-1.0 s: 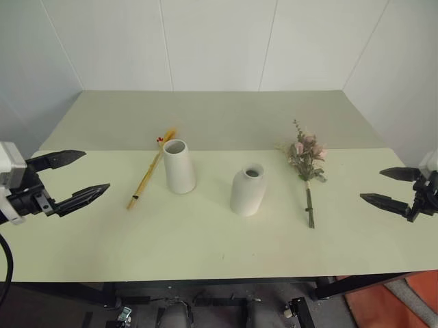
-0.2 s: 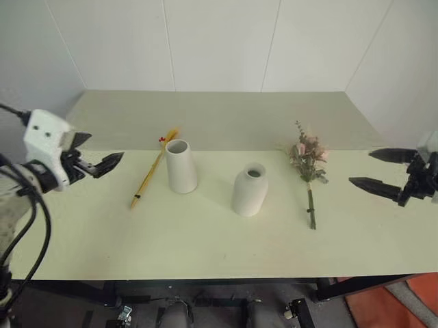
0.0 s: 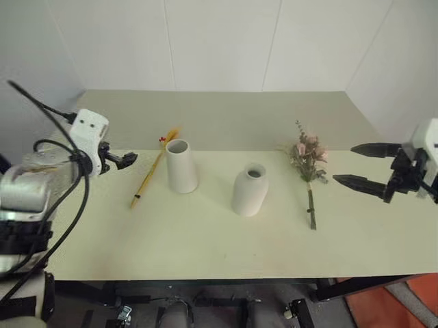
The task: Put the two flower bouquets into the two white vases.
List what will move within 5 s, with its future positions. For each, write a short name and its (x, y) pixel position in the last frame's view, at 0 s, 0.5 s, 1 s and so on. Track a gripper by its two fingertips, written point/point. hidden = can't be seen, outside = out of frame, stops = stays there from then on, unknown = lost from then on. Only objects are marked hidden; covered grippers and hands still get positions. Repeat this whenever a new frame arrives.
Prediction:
yellow wheat bouquet: (156, 162) (156, 162) (156, 162) (158, 152) (158, 100) (157, 33) (172, 59) (186, 89) (191, 102) (183, 102) (188, 100)
left gripper: (109, 144)/(138, 154) (135, 148)/(161, 156) (142, 169)/(168, 174) (147, 161)/(156, 163) (155, 113)/(159, 114) (163, 49)/(166, 50) (173, 70)/(178, 73) (182, 94)/(187, 99) (174, 120)/(191, 143) (138, 127)/(153, 163) (131, 152)/(136, 197)
right gripper: (350, 150)/(333, 176) (348, 156)/(331, 183) (348, 160)/(329, 185) (352, 164)/(333, 189) (356, 164)/(336, 189) (361, 164)/(340, 189) (364, 160)/(342, 187) (364, 162)/(343, 189) (365, 164)/(344, 190) (337, 161)/(313, 173) (319, 174)/(300, 180)

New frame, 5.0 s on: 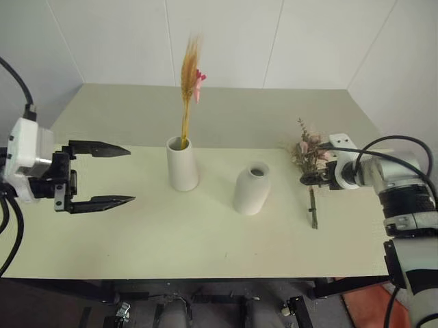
pink rose bouquet: (309, 166) (331, 118) (359, 57) (368, 36) (337, 46) (311, 63) (310, 91) (315, 137) (308, 143) (302, 139) (294, 139)
left gripper: (131, 152)/(136, 197) (122, 149)/(131, 194) (114, 149)/(126, 192) (105, 146)/(120, 188) (105, 147)/(121, 187) (106, 147)/(122, 187) (113, 146)/(129, 185) (119, 143)/(134, 182) (118, 144)/(134, 183) (116, 148)/(131, 186) (113, 149)/(129, 187)
right gripper: (319, 174)/(300, 180) (325, 144)/(312, 147) (336, 103)/(329, 104) (336, 79)/(330, 78) (305, 93)/(298, 93) (276, 112)/(270, 113) (279, 135)/(261, 144) (284, 155)/(261, 168) (302, 154)/(281, 172) (332, 153)/(314, 176) (363, 154)/(348, 181)

